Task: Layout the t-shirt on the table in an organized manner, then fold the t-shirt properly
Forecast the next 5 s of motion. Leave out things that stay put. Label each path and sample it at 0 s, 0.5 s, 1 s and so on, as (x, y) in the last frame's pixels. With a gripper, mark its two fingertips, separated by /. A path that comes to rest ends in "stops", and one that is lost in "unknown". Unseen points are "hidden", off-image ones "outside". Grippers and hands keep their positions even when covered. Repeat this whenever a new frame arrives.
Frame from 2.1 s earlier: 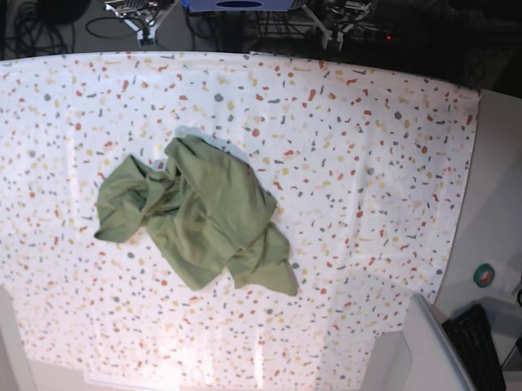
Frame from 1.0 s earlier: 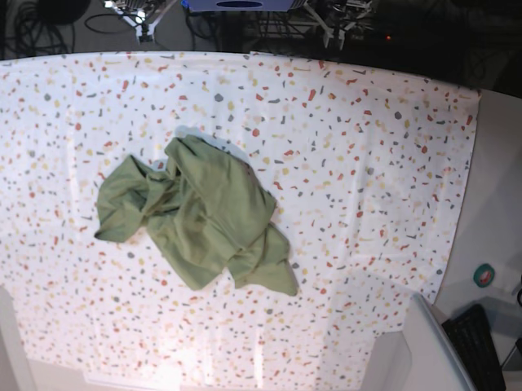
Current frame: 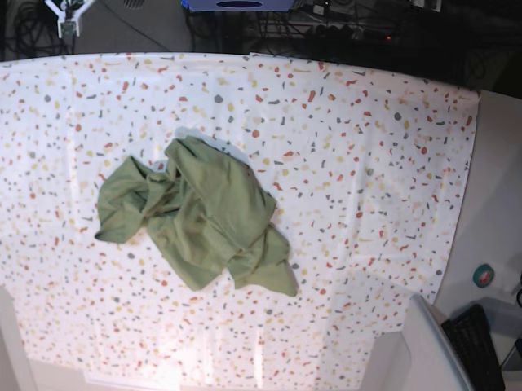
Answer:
green t-shirt: (202, 213) (202, 213) (203, 212) (212, 204) (231, 185) (232, 184) (229, 183) (190, 201) (134, 227) stops
robot's left gripper: (395, 1)/(395, 1) (409, 101)/(399, 101) (430, 130)/(414, 133) (425, 147)/(410, 151) (370, 159)/(354, 161) (361, 144)/(347, 148) (316, 154)/(316, 154) (351, 215)/(351, 215) (287, 235)/(286, 235) (368, 169)/(368, 169) (373, 163)/(372, 163)
robot's right gripper: (81, 15)/(81, 15) (155, 147)/(129, 151) (190, 167)/(170, 173) (279, 119)/(278, 120) (163, 186)/(129, 190) (154, 194)/(128, 187) (143, 178)/(142, 178) (119, 209)/(118, 209) (86, 247)/(85, 246) (65, 279)/(52, 274) (65, 189)/(42, 174)

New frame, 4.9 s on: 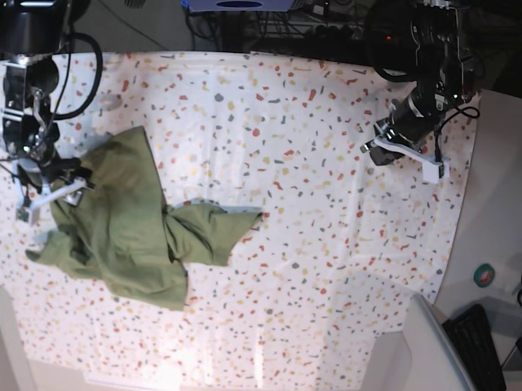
green t-shirt: (134, 227) (134, 225) (181, 199) (195, 191) (189, 191) (189, 191) (191, 188) (191, 187) (190, 196) (166, 256) (130, 350)
robot's left gripper: (376, 162)/(376, 162) (378, 160)/(367, 165) (409, 151)/(375, 168) (328, 147)/(292, 158) (300, 174)/(265, 187) (285, 160)/(285, 160) (291, 154)/(290, 154) (291, 154)/(290, 154) (298, 191)/(297, 191) (282, 352)/(282, 352) outside
robot's right gripper: (71, 207)/(45, 195) (82, 179)/(79, 178) (234, 158)/(226, 159) (149, 187)/(117, 189) (80, 155)/(54, 147) (96, 154)/(75, 143) (71, 150)/(54, 134) (95, 149)/(78, 136) (79, 161)/(78, 160) (13, 296)/(13, 296) outside

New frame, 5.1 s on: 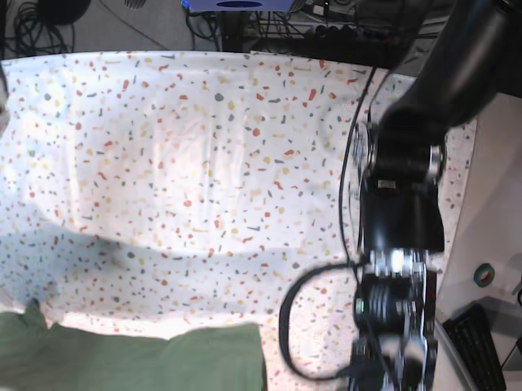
green t-shirt: (122, 368) (154, 259) (164, 223) (168, 215) (170, 213) (170, 213) (170, 213) (170, 213) (169, 213) (167, 209) (166, 205)
robot's left gripper: outside (309, 207)/(309, 207) (326, 157)/(326, 157) (345, 134)/(310, 142) (318, 175)/(318, 175) (322, 176)/(322, 176) (373, 139)/(337, 156) (344, 141)/(311, 157) (327, 131)/(320, 134) (334, 122)/(334, 123) (326, 150)/(325, 151)
robot's right gripper: outside (41, 190)/(41, 189) (65, 140)/(65, 140) (62, 147)/(43, 139) (38, 146)/(37, 146) (13, 140)/(13, 140) (29, 150)/(8, 128) (27, 149)/(8, 126) (37, 138)/(30, 131) (37, 118)/(36, 118) (30, 141)/(30, 140)

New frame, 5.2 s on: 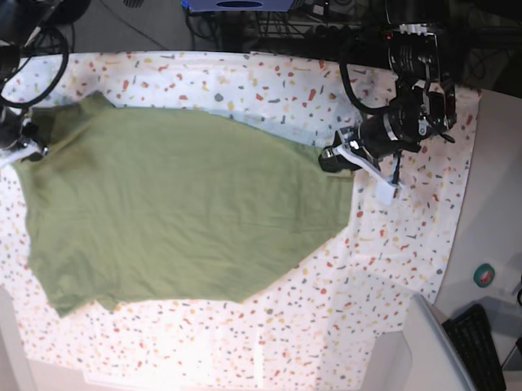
green t-shirt: (165, 204) (167, 215) (168, 227) (169, 229) (169, 230) (169, 230) (169, 230) (169, 229) (170, 228) (174, 240) (177, 318)
robot's left gripper: (326, 167)/(325, 167) (326, 194)/(326, 194) (334, 199)/(334, 199) (337, 202)/(337, 203) (338, 203)/(337, 204) (371, 195)/(338, 215) (358, 166)/(331, 191) (343, 174)/(329, 190) (333, 175)/(332, 176) (346, 231)/(345, 231) (340, 379)/(339, 380)
robot's right gripper: (37, 161)/(36, 160) (37, 191)/(36, 191) (41, 207)/(40, 207) (47, 220)/(47, 219) (49, 221)/(43, 216) (13, 223)/outside (32, 164)/(27, 141) (23, 187)/(20, 162) (27, 174)/(27, 173) (4, 200)/(4, 199) outside

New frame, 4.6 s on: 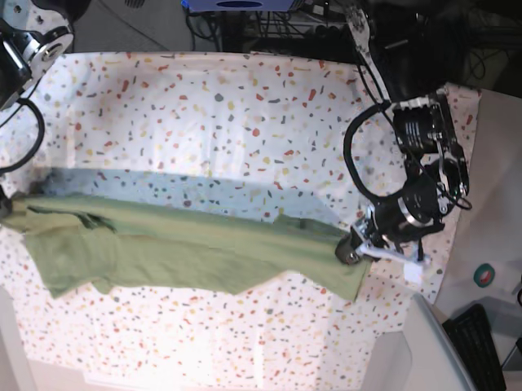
green t-shirt: (175, 247) (178, 336) (171, 358) (192, 207) (197, 169) (203, 149) stops
robot's left gripper: (346, 261)/(345, 261) outside (344, 359)/(344, 360) (348, 169)/(348, 169) (362, 120)/(361, 120) (377, 98)/(376, 99) (386, 94)/(371, 104) (444, 92)/(424, 115) (433, 152)/(433, 152) (436, 149)/(435, 149) (437, 154)/(432, 158)
robot's right gripper: (0, 218)/outside outside outside (26, 155)/(25, 155) (27, 111)/(27, 111) (30, 99)/(30, 98) (41, 96)/(31, 87) (11, 111)/outside (22, 231)/(5, 219) (52, 231)/(31, 222) (66, 234)/(44, 227)

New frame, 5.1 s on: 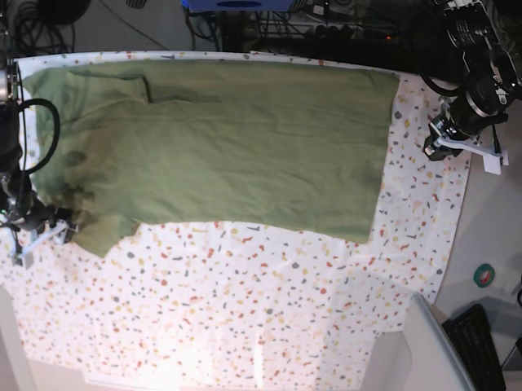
robot's left gripper: (437, 153)/(431, 158) (443, 155)/(437, 160) (402, 214)/(372, 239) (389, 228)/(354, 244) (375, 232)/(357, 237) (360, 232)/(359, 232) (362, 229)/(361, 230) (385, 237)/(350, 244) (394, 252)/(365, 262) (382, 242)/(351, 253) (365, 245)/(352, 249)
robot's right gripper: (65, 241)/(42, 234) (67, 229)/(51, 223) (61, 226)/(60, 226) (58, 226)/(57, 226) (60, 226)/(58, 226) (60, 228)/(58, 228) (60, 242)/(58, 241) stops

